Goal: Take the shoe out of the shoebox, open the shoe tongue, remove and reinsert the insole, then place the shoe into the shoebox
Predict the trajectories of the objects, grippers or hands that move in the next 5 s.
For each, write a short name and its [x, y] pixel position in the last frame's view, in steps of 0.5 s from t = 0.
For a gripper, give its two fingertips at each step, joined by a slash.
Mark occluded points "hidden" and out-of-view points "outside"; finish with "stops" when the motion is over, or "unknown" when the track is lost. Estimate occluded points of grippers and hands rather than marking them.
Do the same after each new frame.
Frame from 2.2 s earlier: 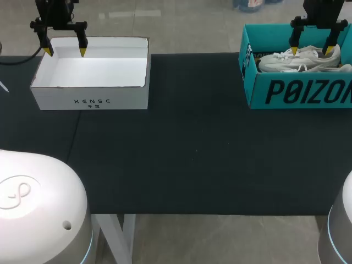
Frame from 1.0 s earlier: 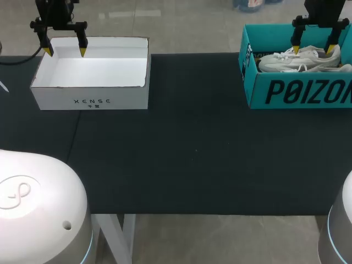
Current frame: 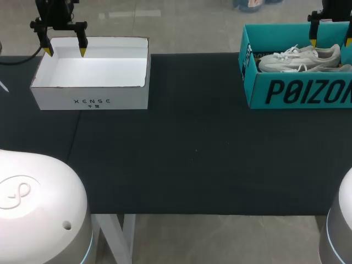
white sneaker: [311, 80] [311, 80] [311, 80] [311, 80] [311, 80] [311, 80] [311, 80] [310, 68] [312, 51] [316, 36] [294, 58]
robot's right gripper: [315, 47]/[343, 46] [327, 54]/outside [331, 57]/outside [332, 57]/outside [335, 67]/outside [335, 77]/outside [347, 79]/[350, 79] outside outside outside outside

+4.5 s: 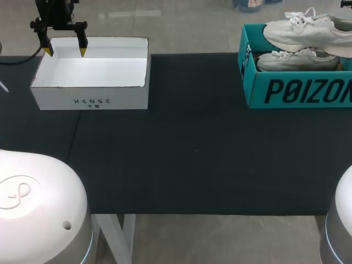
white sneaker: [316, 36] [294, 58] [272, 79] [244, 106] [215, 125] [200, 137] [196, 146] stops
blue and black insole: hidden hidden hidden hidden [217, 126] [201, 138] [198, 147] stops
robot's right gripper: outside outside [330, 61]/[333, 61] [296, 98]/[300, 97] [266, 123]/[269, 123] [246, 133]/[249, 133] [240, 143]/[245, 143] [226, 136]/[252, 132] [236, 136]/[260, 123] [245, 138]/[262, 121] [260, 142]/[265, 121]

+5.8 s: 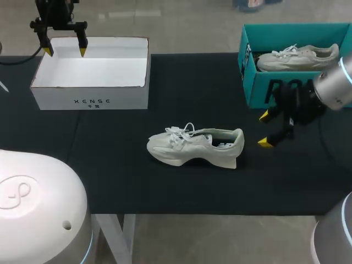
robot's left gripper: [54, 55]/[82, 55] [54, 55]/[82, 55] [54, 55]/[82, 55] [54, 55]/[82, 55] [54, 55]/[82, 55] [54, 55]/[82, 55] [54, 55]/[82, 55] [84, 65]/[111, 64] [123, 80]/[151, 82] [130, 80]/[157, 82] [154, 102]/[182, 102]
robot's right gripper: [261, 144]/[262, 123] [251, 154]/[250, 133] [238, 159]/[238, 139] [229, 163]/[230, 142] [227, 158]/[226, 140] [227, 155]/[225, 138] stops

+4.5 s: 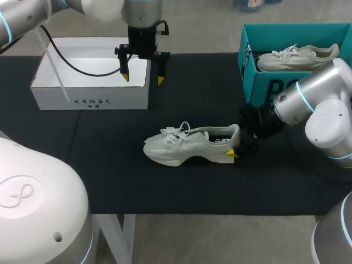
robot's left gripper: [130, 80]/[157, 82] [154, 102]/[182, 102] [180, 123]/[208, 123] [187, 132]/[214, 134] [181, 130]/[204, 134] [190, 129]/[194, 129] [180, 127]/[181, 127] [159, 125]/[160, 125] [151, 136]/[153, 136] [161, 120]/[182, 124] [173, 109]/[189, 121]

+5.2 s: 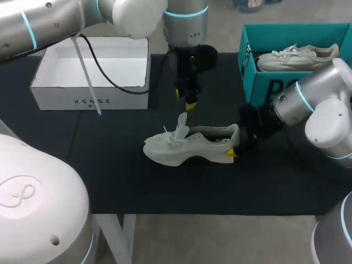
robot's left gripper: [181, 100]/[189, 110] [200, 112]/[200, 112] [197, 116]/[197, 116] [199, 116]/[199, 116] [211, 129]/[211, 129] [217, 135]/[217, 135] [211, 142]/[211, 142] [207, 143]/[207, 143] [206, 147]/[206, 147] [202, 151]/[202, 151] [202, 154]/[202, 154]

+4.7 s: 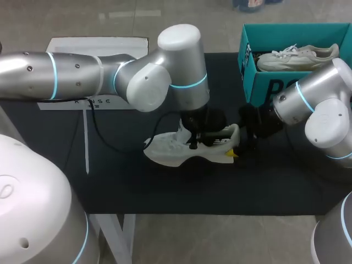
blue and black insole: [194, 146] [194, 146] [194, 146] [194, 146] [194, 146] [194, 144] [194, 140] [196, 133] [197, 126] [213, 111] [220, 101]
robot's left gripper: [202, 153]/[202, 153] [202, 153]/[202, 153] [204, 153]/[204, 155] [204, 150]/[202, 157] [201, 148]/[201, 152] [200, 148]/[200, 149] [196, 140]/[196, 141] [192, 131]/[192, 131] [195, 122]/[195, 122] [213, 107]/[213, 108] [218, 91]/[218, 92]

